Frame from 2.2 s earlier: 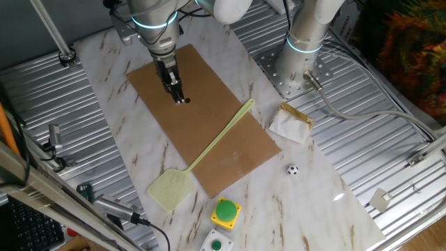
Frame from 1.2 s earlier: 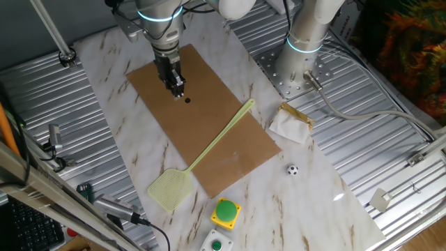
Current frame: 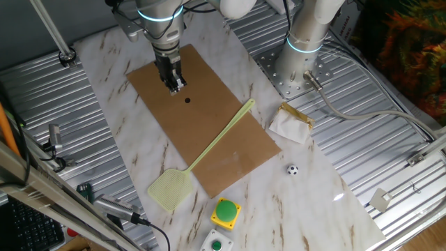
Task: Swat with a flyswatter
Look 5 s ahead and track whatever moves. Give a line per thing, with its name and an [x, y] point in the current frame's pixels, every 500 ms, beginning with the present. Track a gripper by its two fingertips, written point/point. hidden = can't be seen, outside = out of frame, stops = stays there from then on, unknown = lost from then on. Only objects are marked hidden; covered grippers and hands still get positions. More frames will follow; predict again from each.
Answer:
gripper: [173, 93]/[173, 93] [173, 93]/[173, 93] [173, 93]/[173, 93] [174, 93]/[174, 93] [196, 106]/[196, 106] [205, 110]/[205, 110] [204, 123]/[204, 123] [204, 127]/[204, 127] stops

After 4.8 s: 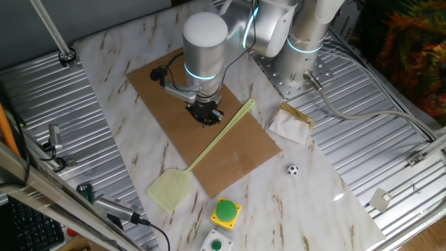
gripper: [205, 127]/[205, 127] [205, 126]/[205, 126] [213, 124]/[213, 124] [227, 118]/[227, 118] [226, 124]/[226, 124] [226, 132]/[226, 132] [217, 144]/[217, 144] stops

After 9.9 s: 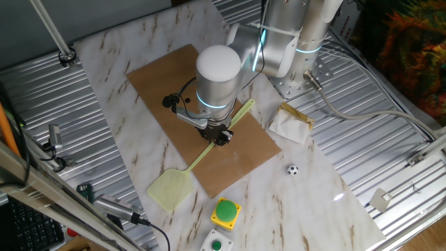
light green flyswatter: [199, 158] [199, 158] [199, 158] [199, 158] [199, 158] [199, 158] [202, 160] [203, 160] [199, 155] [200, 149] [203, 149]
gripper: [218, 146]/[209, 142] [218, 146]/[209, 142] [215, 147]/[210, 144] [216, 145]/[211, 143] [216, 145]/[211, 143] [216, 145]/[211, 143] [215, 145]/[212, 144] [214, 145]/[212, 144] [212, 138]/[209, 137] [211, 131]/[208, 130] [209, 131]/[206, 131]

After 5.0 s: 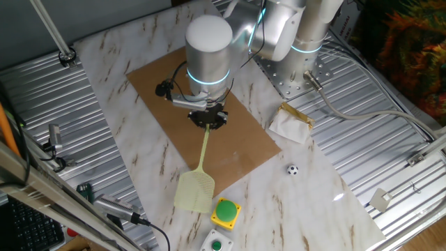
light green flyswatter: [203, 149] [205, 150] [205, 150] [205, 149] [204, 150] [203, 149] [202, 147] [198, 132] [192, 114] [191, 96] [192, 84]
gripper: [209, 131]/[206, 131] [207, 131]/[205, 131] [207, 131]/[205, 131] [207, 132]/[205, 132] [207, 131]/[205, 131] [207, 131]/[205, 131] [207, 131]/[204, 131] [199, 119]/[197, 119] [190, 98]/[187, 98] [185, 80]/[183, 81] [186, 70]/[184, 71]

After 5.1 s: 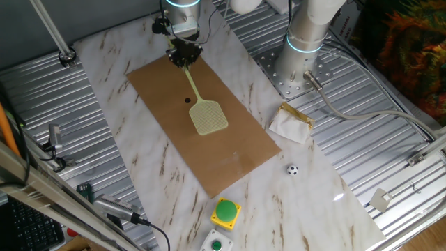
light green flyswatter: [193, 82] [192, 83] [191, 83] [190, 83] [189, 82] [187, 78] [182, 68] [178, 62] [176, 62] [176, 64] [177, 67]
gripper: [186, 71]/[184, 71] [186, 71]/[183, 72] [186, 71]/[184, 71] [186, 71]/[184, 72] [186, 71]/[184, 72] [183, 67]/[181, 67] [177, 56]/[175, 57] [173, 50]/[171, 50] [172, 53]/[170, 53] [173, 54]/[170, 55] [173, 57]/[171, 58]

